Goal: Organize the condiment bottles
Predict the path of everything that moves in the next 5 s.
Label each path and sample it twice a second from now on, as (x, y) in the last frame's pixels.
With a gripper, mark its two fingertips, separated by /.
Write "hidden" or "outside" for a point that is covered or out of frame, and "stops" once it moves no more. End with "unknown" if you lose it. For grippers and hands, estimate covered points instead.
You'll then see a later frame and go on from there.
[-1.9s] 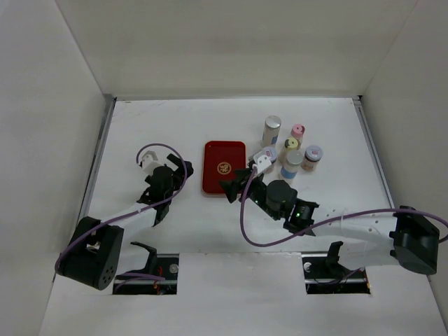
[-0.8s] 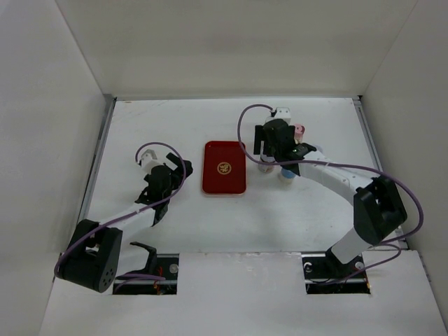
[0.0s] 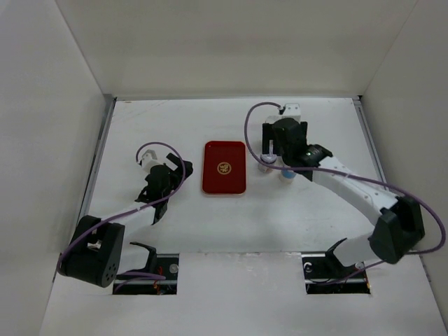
tall blue-label bottle: (291, 165) (291, 165) (292, 160) (248, 137) (219, 145) (214, 142) stops
short white-lidded jar: (267, 160) (267, 160) (267, 160) (267, 160) (267, 160) (267, 160) (267, 160) (267, 160) (261, 157) (237, 148) (235, 148)
robot's right gripper: (268, 142)/(292, 141) (281, 156)/(305, 158) (286, 150)/(303, 153) (242, 122)/(259, 121) (210, 135)/(225, 132) (204, 134)/(221, 130) (241, 125)/(250, 124) (260, 152)/(281, 153) (258, 152)/(274, 152) (228, 141)/(244, 140) (225, 135)/(244, 134)

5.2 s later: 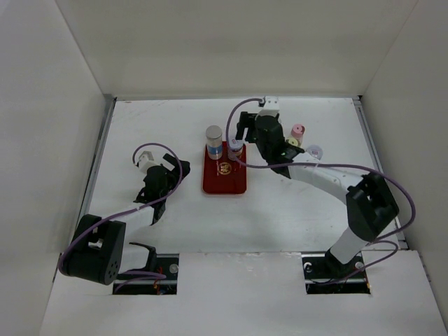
tall white bottle with silver lid: hidden hidden (265, 134) (239, 148) (217, 160) (214, 160) stops
short orange-label jar: (311, 158) (311, 158) (311, 158) (311, 158) (311, 158) (311, 158) hidden hidden (283, 169) (251, 161) (237, 160)
robot's right gripper: (238, 124)/(258, 124) (263, 118)/(285, 120) (265, 126)/(281, 126) (228, 147)/(244, 143) (207, 152)/(222, 147) (211, 148)/(233, 141) (300, 140)/(322, 149) (308, 147)/(324, 156) (295, 158)/(311, 163) (246, 152)/(263, 153) (227, 153)/(243, 152)

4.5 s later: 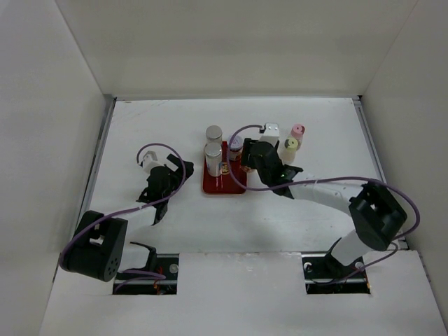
short orange-label jar: (250, 161) (237, 160) (232, 159) (232, 159) (232, 159) (232, 159) hidden hidden (232, 159) stops
yellow-capped shaker: (288, 150) (288, 150) hidden (288, 150) (269, 159) (243, 169) (217, 178) stops
pink-capped shaker: (295, 137) (295, 137) hidden hidden hidden (295, 137) (295, 137) (295, 137) (295, 137) (287, 140) (260, 155)
robot's right gripper: (244, 151)/(260, 151) (226, 152)/(242, 151) (238, 144)/(258, 144) (284, 136)/(307, 143) (283, 141)/(295, 144) (232, 159)/(244, 158) (206, 171)/(220, 167) (222, 162)/(241, 157) (291, 124)/(313, 132) (291, 127)/(302, 130) (243, 146)/(256, 145)

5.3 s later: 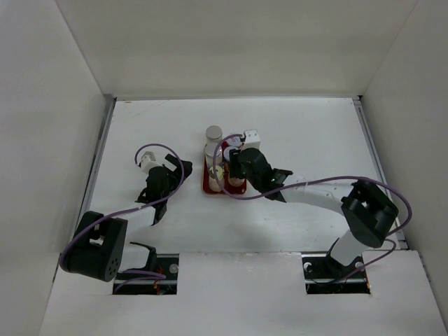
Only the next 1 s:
robot's right gripper: (229, 164)/(242, 161) (236, 165)/(259, 161) (278, 160)/(297, 167)

